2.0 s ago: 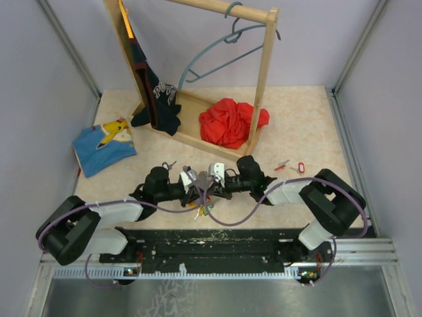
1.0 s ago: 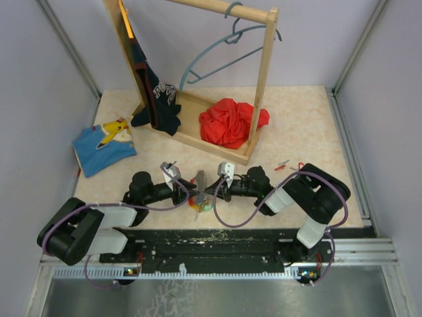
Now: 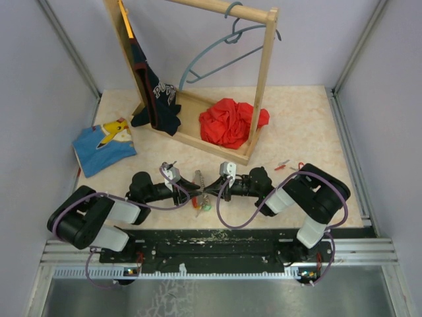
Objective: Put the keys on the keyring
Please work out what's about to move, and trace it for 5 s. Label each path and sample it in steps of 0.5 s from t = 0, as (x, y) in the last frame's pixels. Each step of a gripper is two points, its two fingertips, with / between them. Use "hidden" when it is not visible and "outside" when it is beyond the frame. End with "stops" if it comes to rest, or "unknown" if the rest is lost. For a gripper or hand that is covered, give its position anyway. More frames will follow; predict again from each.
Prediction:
robot's left gripper: (200, 188)/(201, 192) (201, 190)/(202, 192) (200, 191)/(200, 191) (203, 194)/(203, 194) (205, 196)/(205, 196) (205, 196)/(205, 196) stops
robot's right gripper: (203, 190)/(203, 189) (203, 189)/(203, 189) (205, 192)/(205, 190) (209, 192)/(209, 190) (208, 194)/(208, 192) (207, 194)/(207, 194) (206, 195)/(206, 194) (206, 194)/(206, 194) (206, 194)/(206, 194) (208, 193)/(209, 190) (223, 187)/(230, 178)

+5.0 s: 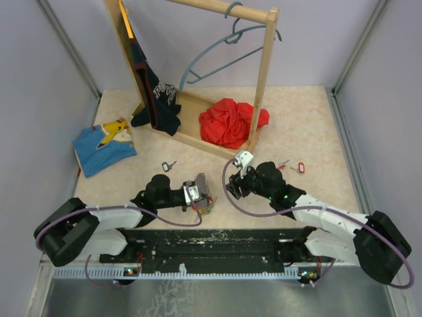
key with green tag: hidden hidden hidden (256, 182) (256, 183) (255, 184) (255, 184) (250, 186) (243, 188) stops
robot's right gripper: (225, 185)/(233, 177) (244, 181)/(263, 174) (256, 181)/(269, 180) (258, 182)/(264, 181) (261, 183)/(262, 183) (259, 180)/(263, 180) (254, 176)/(260, 175) (253, 180)/(257, 180) (247, 185)/(248, 185) (245, 182)/(249, 181) (242, 180)/(249, 178)

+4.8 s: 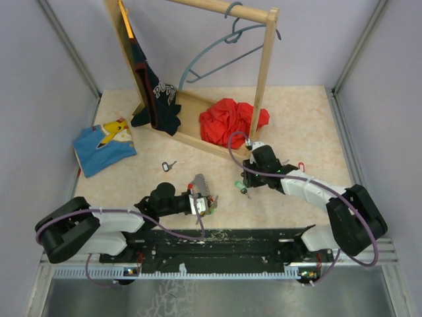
key with green tag: (243, 188) (243, 188) (242, 189) (242, 191) (241, 192) (245, 188) (254, 187) (247, 189) stops
robot's right gripper: (244, 182)/(251, 180) (238, 183)/(244, 181) (239, 189)/(244, 187) (237, 192)/(241, 191) (243, 194)/(245, 193) (246, 189)/(246, 189) (255, 184)/(255, 184) (242, 187)/(242, 187) (231, 184)/(234, 181) (236, 186)/(240, 183) (237, 185)/(241, 183)

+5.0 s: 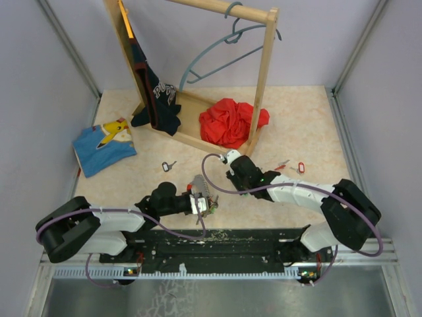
key with green tag: (245, 191) (245, 191) (241, 190) (237, 190) (233, 189) stops
robot's right gripper: (237, 186)/(241, 183) (237, 185)/(239, 183) (238, 185)/(238, 184) (231, 184)/(231, 184) (227, 186)/(230, 184) (227, 184)/(232, 180) (230, 185)/(235, 183) (231, 185)/(234, 184) (229, 184)/(232, 184) stops

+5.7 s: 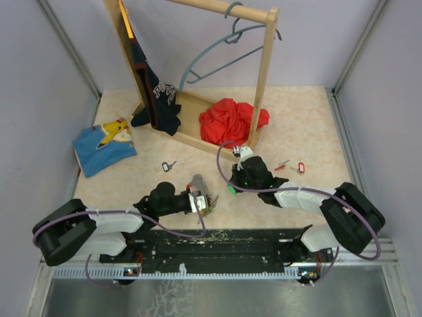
key with green tag: (231, 188) (227, 192) (222, 195) (219, 198) (218, 200) (218, 201) hidden hidden hidden hidden hidden
robot's right gripper: (230, 181)/(230, 181) (226, 188)/(226, 188) (220, 190)/(220, 190) (217, 193)/(217, 193) (216, 197)/(216, 197) (215, 197)/(215, 197) (214, 197)/(214, 197) (213, 198)/(213, 197) stops

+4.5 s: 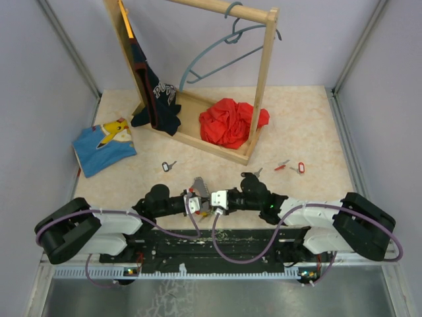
robot's left gripper: (210, 200)/(210, 200) (208, 197)/(208, 197) (206, 194)/(206, 194) (206, 193)/(206, 193) (207, 194)/(207, 194) (206, 194)/(206, 194) (206, 193)/(207, 196) (209, 192)/(210, 196) (210, 195)/(210, 195) (207, 191)/(207, 191) (207, 191)/(207, 191)
robot's right gripper: (210, 199)/(210, 199) (211, 199)/(211, 199) (210, 196)/(210, 196) (212, 194)/(212, 192) (210, 194)/(210, 193) (211, 193)/(211, 193) (211, 191)/(211, 190) (211, 192)/(211, 192) (212, 193)/(212, 192) (217, 193)/(217, 193) (217, 190)/(217, 188)

